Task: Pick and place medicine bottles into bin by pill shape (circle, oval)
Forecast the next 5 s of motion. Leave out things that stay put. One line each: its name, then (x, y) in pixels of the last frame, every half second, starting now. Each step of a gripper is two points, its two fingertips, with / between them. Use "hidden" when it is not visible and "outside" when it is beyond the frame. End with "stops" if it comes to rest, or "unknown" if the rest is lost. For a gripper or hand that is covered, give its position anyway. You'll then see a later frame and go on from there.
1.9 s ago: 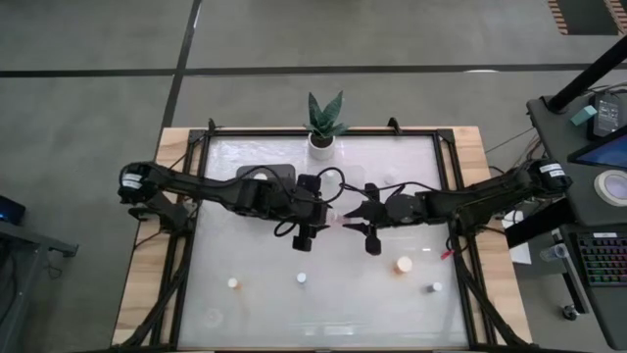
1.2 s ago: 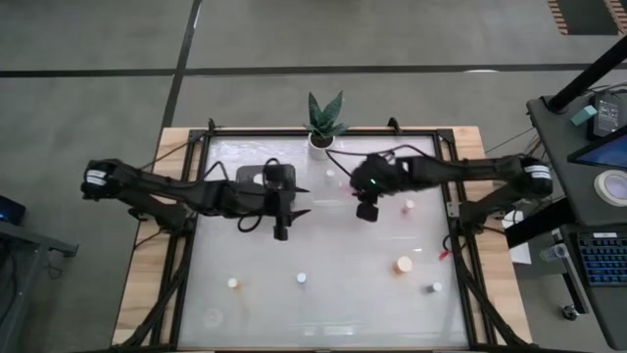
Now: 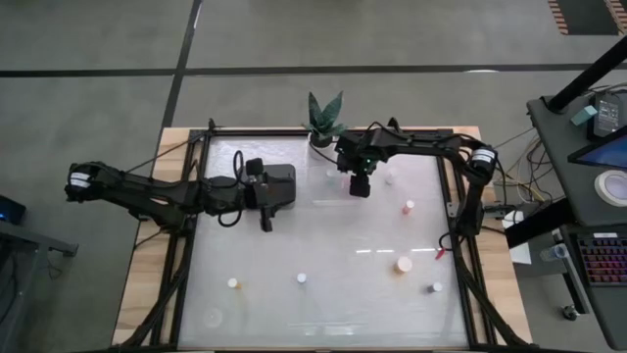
robot's left gripper: (292, 181)/(294, 197) (292, 181)/(294, 197) (292, 184)/(295, 199) (300, 212)/(301, 227) (314, 244)/(314, 260) (306, 272)/(305, 288) (303, 270)/(303, 291) (303, 268)/(304, 289) (303, 270)/(304, 284) (303, 273)/(303, 281) (305, 261)/(305, 268)
robot's right gripper: (353, 181)/(354, 172) (352, 183)/(353, 174) (354, 211)/(355, 202) (355, 225)/(354, 217) (366, 222)/(365, 214) stops

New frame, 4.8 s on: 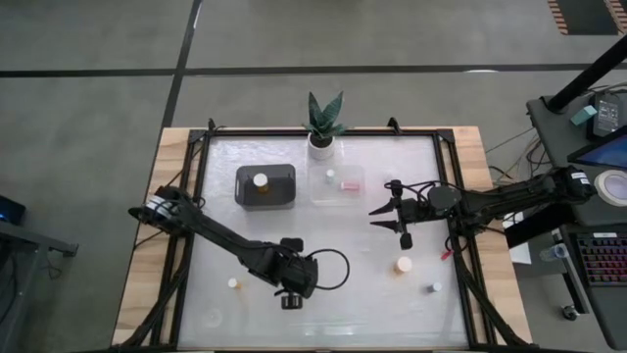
robot's left gripper: (304, 273)/(304, 280) (297, 226)/(298, 233) (285, 177)/(287, 183) (278, 172)/(282, 177) (279, 174)/(282, 178) (278, 174)/(282, 178) (278, 174)/(282, 179) (278, 173)/(283, 179) (284, 167)/(288, 174) (307, 188)/(309, 197) (311, 195)/(312, 205)
robot's right gripper: (370, 222)/(369, 215) (370, 222)/(369, 215) (370, 222)/(369, 215) (370, 222)/(369, 215) (370, 222)/(369, 215) (370, 222)/(369, 215) (370, 222)/(369, 215) (370, 222)/(369, 215) (370, 219)/(368, 212) (369, 221)/(369, 215) (380, 215)/(382, 210)

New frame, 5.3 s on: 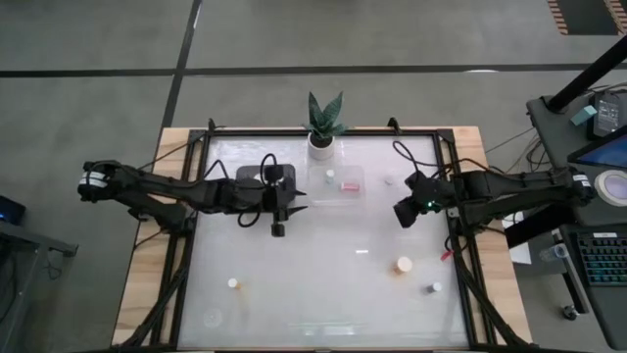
robot's left gripper: (306, 194)/(307, 204) (291, 181)/(292, 190) (285, 167)/(287, 176) stops
robot's right gripper: (393, 208)/(397, 205) (401, 199)/(407, 198) (408, 204)/(413, 203) (405, 207)/(415, 204) (401, 205)/(413, 201) (399, 207)/(410, 203) (402, 206)/(408, 204) (388, 191)/(393, 189) (356, 176)/(361, 172) (347, 172)/(352, 168) (346, 171)/(350, 167)

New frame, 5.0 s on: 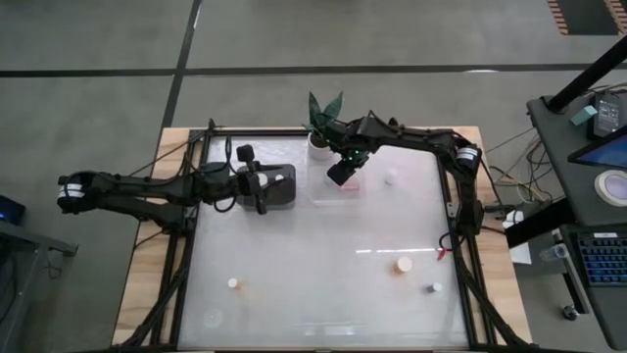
robot's left gripper: (282, 167)/(285, 177) (282, 167)/(285, 177) (282, 167)/(285, 177) (282, 167)/(285, 177) (282, 167)/(285, 177) (283, 167)/(285, 177) (286, 174)/(288, 184) (288, 199)/(289, 209) (251, 259)/(251, 266) (219, 295)/(220, 300) (218, 293)/(221, 303)
robot's right gripper: (346, 171)/(350, 167) (346, 174)/(350, 169) (345, 174)/(349, 170) (347, 176)/(351, 172) (346, 176)/(354, 168) (351, 174)/(359, 166) (354, 191)/(359, 180) (356, 203)/(358, 191) stops

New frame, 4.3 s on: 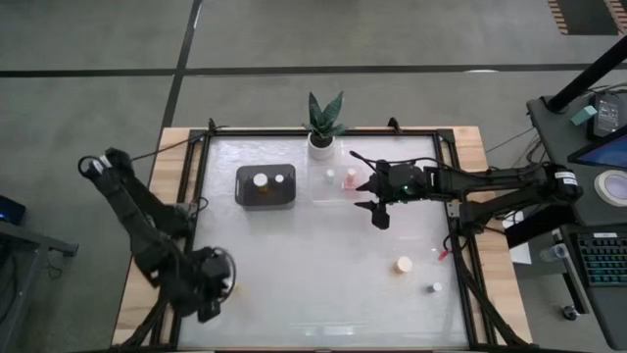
yellow medicine bottle with white cap: (235, 284) (235, 284) (235, 284) (235, 284) (238, 282) (240, 280) (302, 238) (310, 233) (316, 229) stops
robot's left gripper: (228, 289)/(229, 294) (222, 293)/(223, 299) (225, 286)/(230, 300) (231, 280)/(238, 293) (234, 284)/(237, 289) (252, 268)/(254, 272) (292, 243)/(292, 248) (315, 230)/(315, 234) (319, 227)/(319, 231) stops
robot's right gripper: (354, 203)/(355, 190) (354, 203)/(355, 190) (354, 203)/(355, 190) (354, 203)/(355, 190) (354, 203)/(355, 190) (354, 203)/(355, 190) (350, 211)/(349, 198) (338, 227)/(336, 213) (321, 232)/(319, 217) (317, 234)/(315, 219) (316, 233)/(315, 220)

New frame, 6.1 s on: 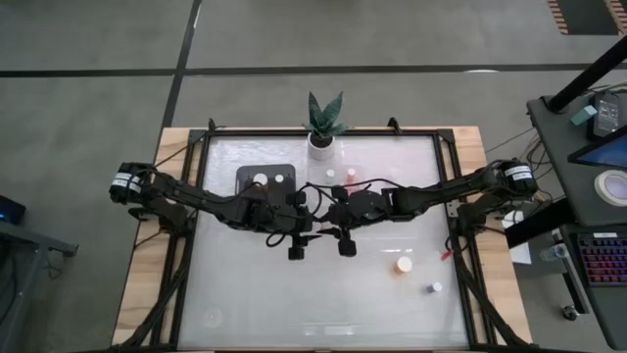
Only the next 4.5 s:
yellow medicine bottle with white cap: (317, 227) (322, 213) (315, 188) stops
robot's left gripper: (321, 222)/(321, 234) (304, 208)/(304, 223) (289, 193)/(291, 209) (281, 188)/(284, 203) stops
robot's right gripper: (316, 231)/(315, 223) (321, 218)/(320, 211) (310, 189)/(312, 182) (310, 179)/(313, 173) (311, 182)/(315, 175) (312, 181)/(318, 172) (329, 182)/(335, 172) (346, 215)/(350, 207) (385, 246)/(393, 239) (407, 261)/(421, 251)

